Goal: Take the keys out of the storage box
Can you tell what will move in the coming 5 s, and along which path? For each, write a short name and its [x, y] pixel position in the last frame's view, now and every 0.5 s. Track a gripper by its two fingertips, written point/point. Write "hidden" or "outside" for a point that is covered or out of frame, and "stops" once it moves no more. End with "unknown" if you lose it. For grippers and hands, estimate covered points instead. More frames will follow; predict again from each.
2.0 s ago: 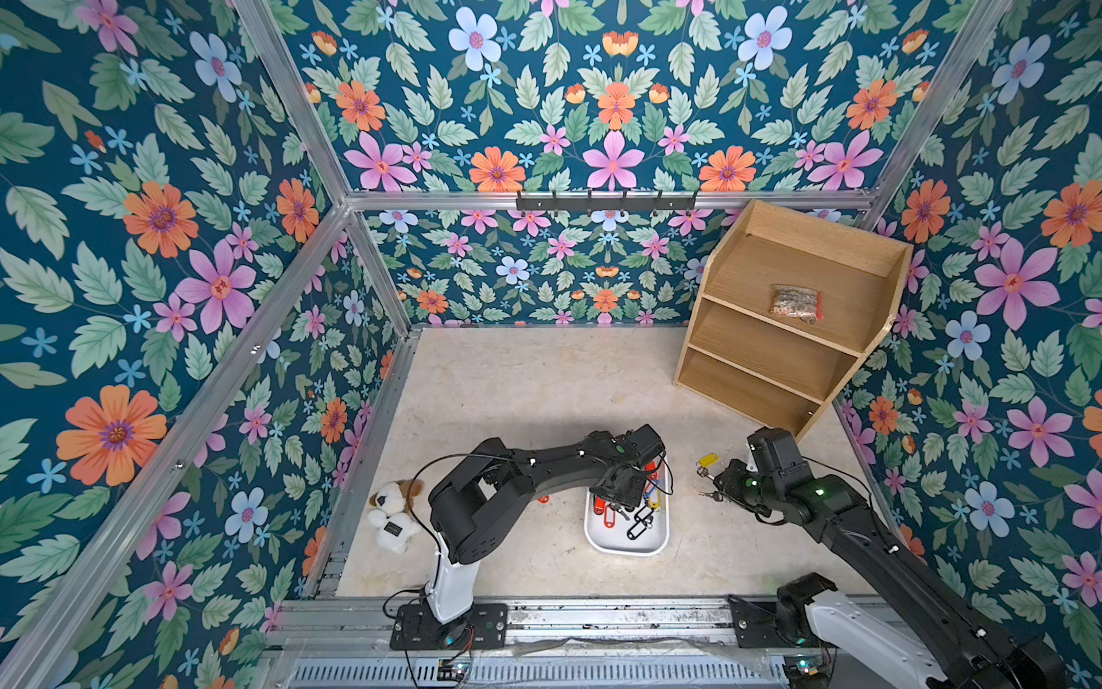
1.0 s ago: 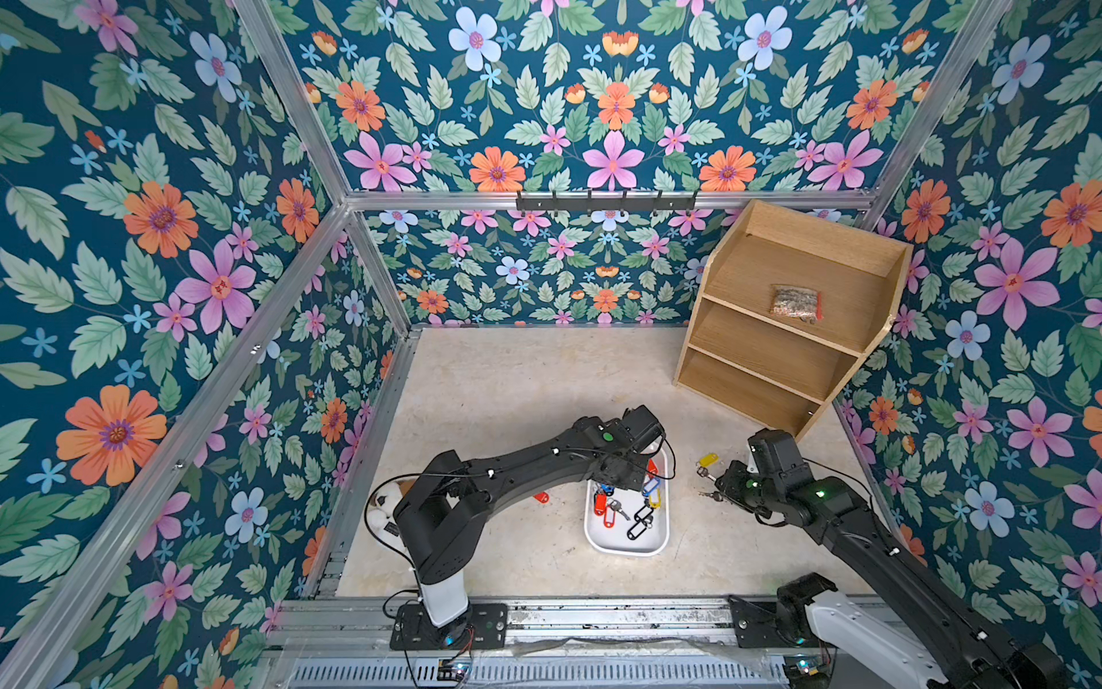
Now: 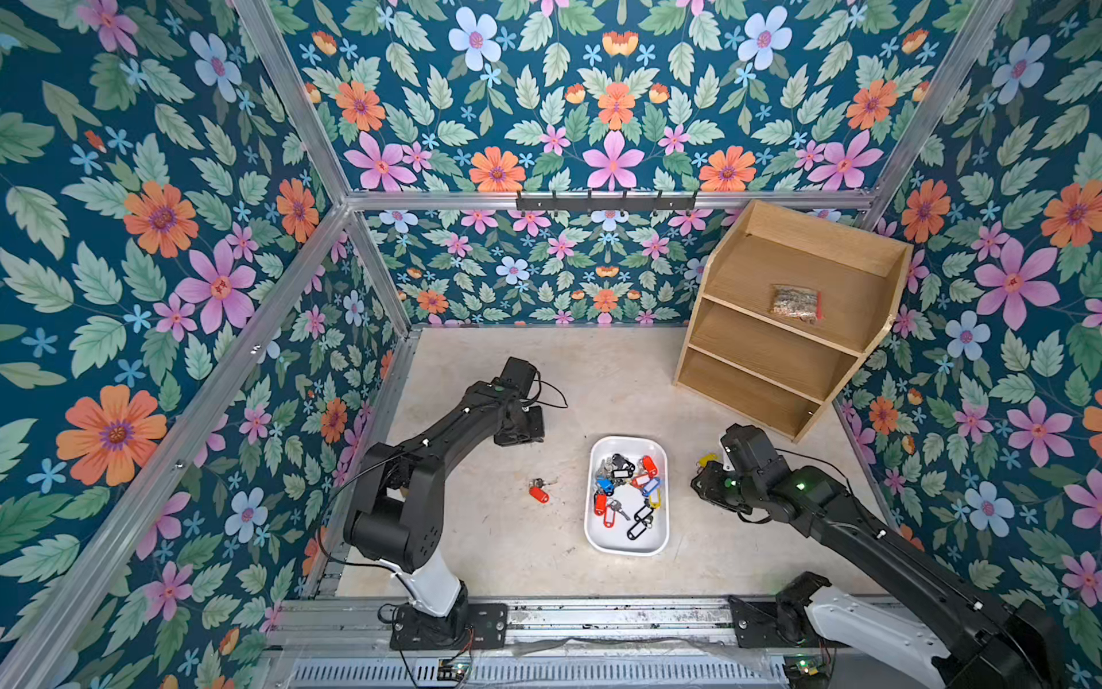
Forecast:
robot's left gripper: [530, 436]/[531, 435] [515, 437]/[544, 432] stops
robot's right gripper: [692, 484]/[702, 488] [660, 491]/[673, 494] [626, 486]/[639, 488] [613, 496]/[626, 498] [605, 500]/[619, 501] [610, 501]/[611, 501] [621, 495]/[621, 495] [610, 496]/[619, 497] [605, 497]/[617, 498] stops

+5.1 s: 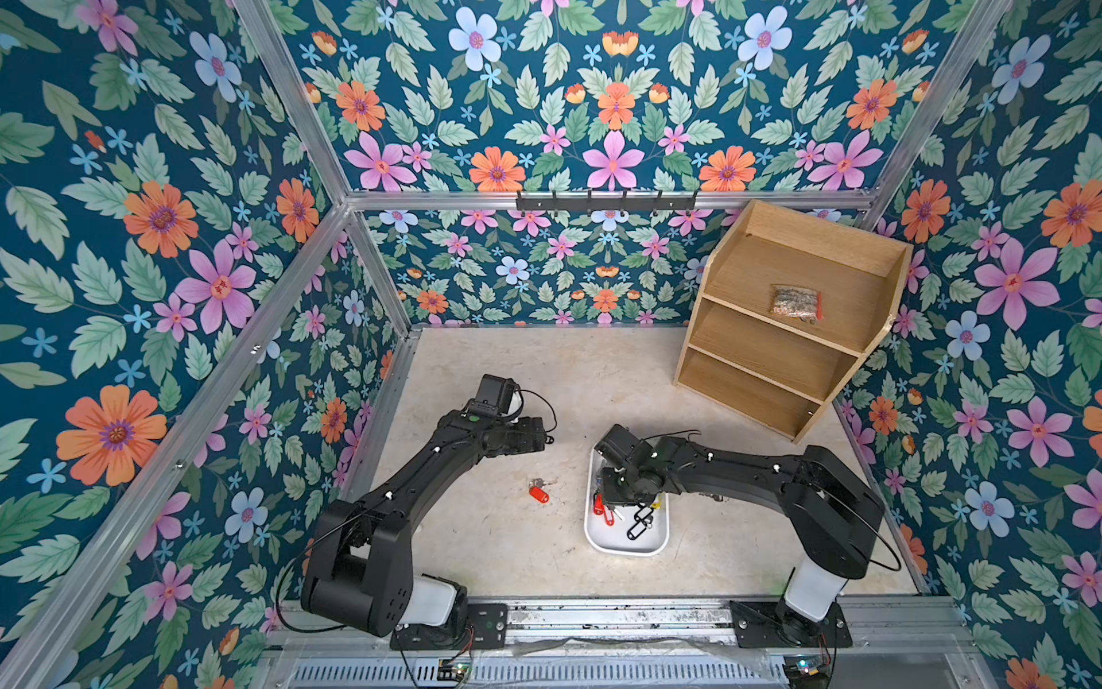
key with red and white tag: [608, 512] hidden hidden [742, 470] stops
key with red tag: [599, 501] [599, 501] [599, 501] [599, 501] [599, 501] [599, 501] [599, 501] [599, 501] [617, 500] [624, 503] hidden
key with black tag: hidden hidden [622, 472] [622, 472] [622, 472] [622, 472] hidden hidden [610, 506] [616, 511] [620, 513]
robot's left gripper: [512, 442]/[546, 437] [512, 441]/[545, 437] [512, 441]/[545, 436] [512, 441]/[545, 436] [514, 442]/[547, 438] [545, 440]/[579, 445] [597, 472]/[628, 475] [597, 482]/[614, 481] [608, 483]/[620, 483] [612, 485]/[641, 484] [607, 502]/[633, 502]
robot's right gripper: [611, 496]/[611, 496] [628, 479]/[629, 479] [701, 465]/[701, 465] [757, 471]/[757, 472] [749, 463]/[757, 470] [755, 437]/[774, 450] [763, 449]/[780, 458] [763, 447]/[778, 456] stops

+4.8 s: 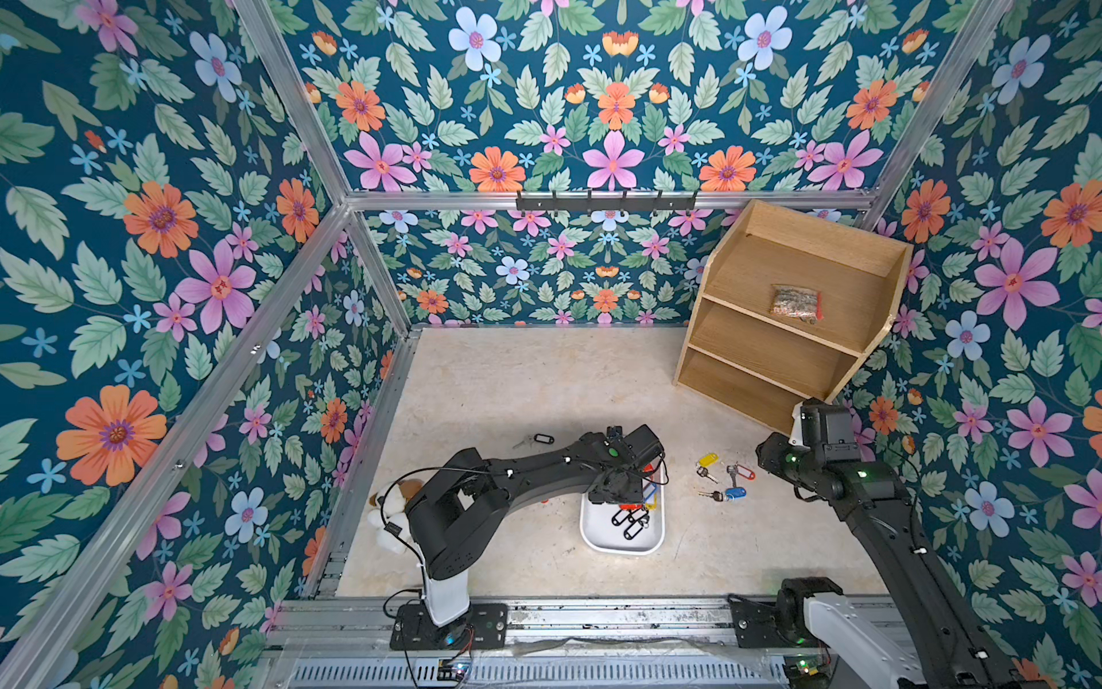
key with red tag: [628, 505] hidden hidden [635, 503] hidden hidden [510, 463] [510, 464] [510, 465] hidden hidden
robot's left gripper: [608, 494]/[634, 494] [614, 505]/[639, 504] [623, 498]/[632, 497] [624, 495]/[626, 495] [621, 479]/[623, 479] [611, 472]/[613, 472] [520, 449]/[522, 449] [493, 466]/[513, 458] [518, 435]/[544, 432] [616, 466]/[636, 475] [621, 485]/[635, 492]

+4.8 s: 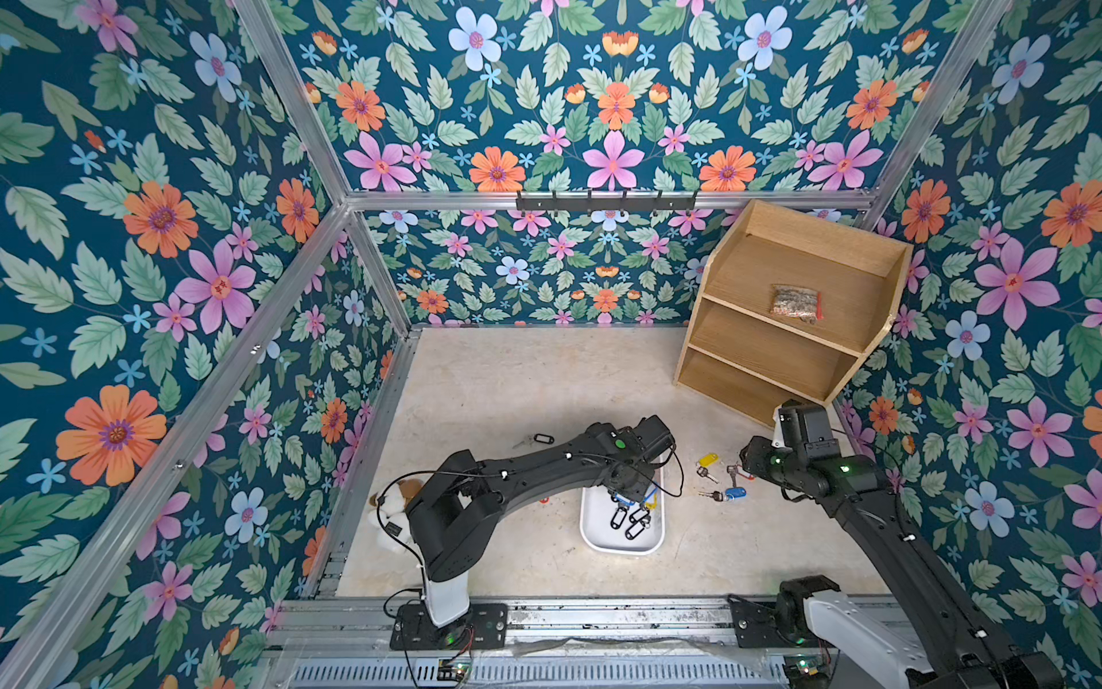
key with light blue tag: [623, 498] hidden hidden [623, 500] hidden hidden [494, 477] [495, 483] hidden hidden hidden
robot's left gripper: [621, 479]/[635, 486] [618, 489]/[632, 496] [615, 486]/[631, 494] [613, 484]/[623, 489] [617, 482]/[618, 482] [559, 436]/[561, 437] [481, 461]/[483, 461] [484, 479]/[486, 479] [472, 483]/[513, 464] [558, 452]/[595, 453] [614, 480]/[635, 496]

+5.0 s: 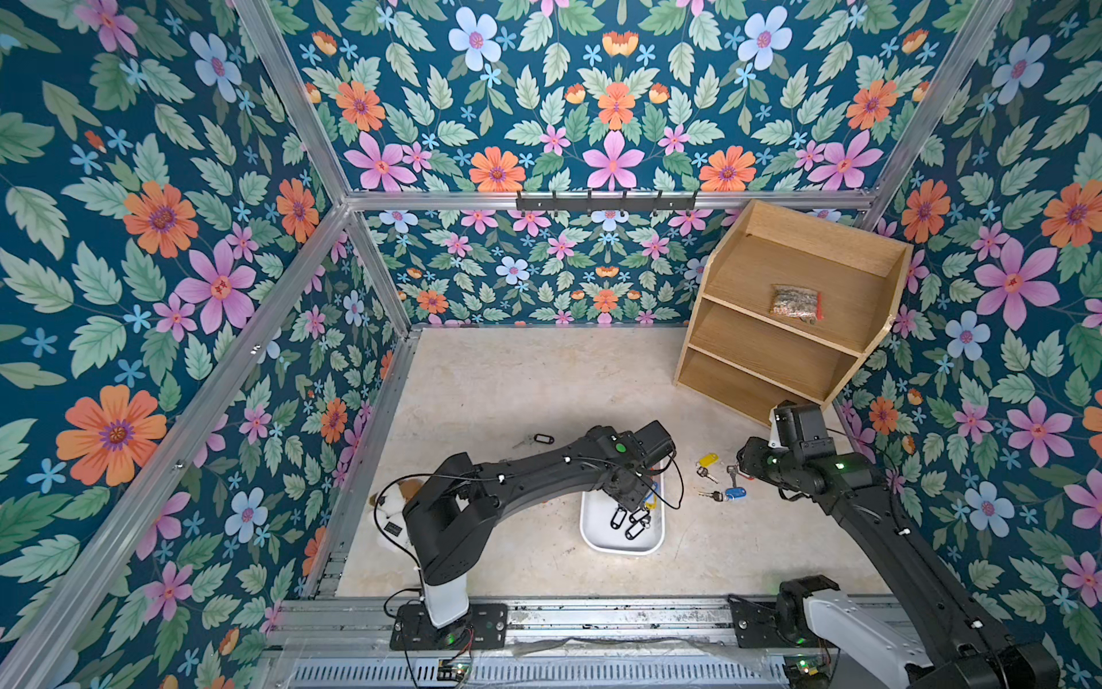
key with black tag: [620, 513] [618, 517] [618, 517] [620, 514] [618, 508] hidden hidden [521, 518] stops
robot's left gripper: [614, 480]/[635, 496] [612, 499]/[628, 514] [615, 507]/[628, 519] [622, 507]/[626, 510] [621, 501]/[623, 503] [599, 471]/[601, 472] [522, 486]/[525, 486] [503, 508]/[545, 498] [508, 455]/[548, 448] [550, 458]/[587, 460] [538, 462]/[578, 464]
robot's right gripper: [738, 455]/[758, 463] [739, 455]/[758, 463] [739, 455]/[757, 462] [740, 455]/[757, 462] [740, 456]/[756, 462] [740, 456]/[756, 462] [740, 456]/[755, 462] [737, 455]/[757, 463] [737, 456]/[755, 464] [684, 463]/[704, 465] [625, 485]/[647, 486]

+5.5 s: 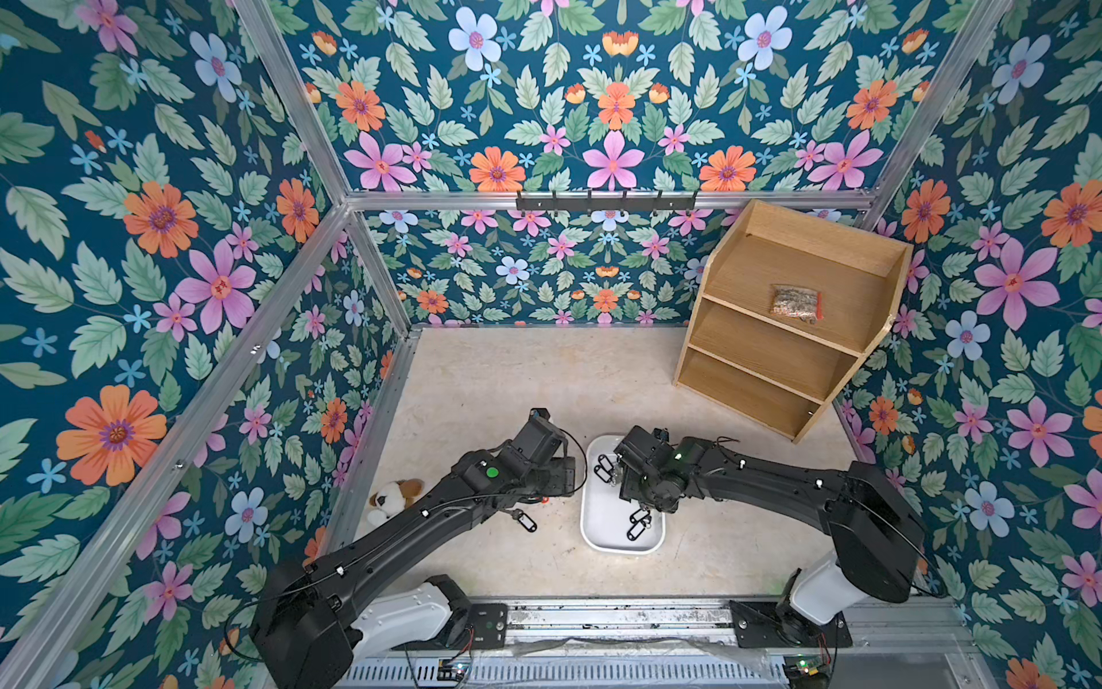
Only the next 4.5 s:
robot's right gripper: [626, 491]/[653, 499] [629, 485]/[655, 494] [636, 487]/[654, 493] [632, 484]/[633, 484] [639, 481]/[640, 481] [692, 459]/[693, 459] [717, 444]/[718, 444] [694, 436]/[695, 436] [690, 422]/[705, 428] [641, 464]/[658, 467]

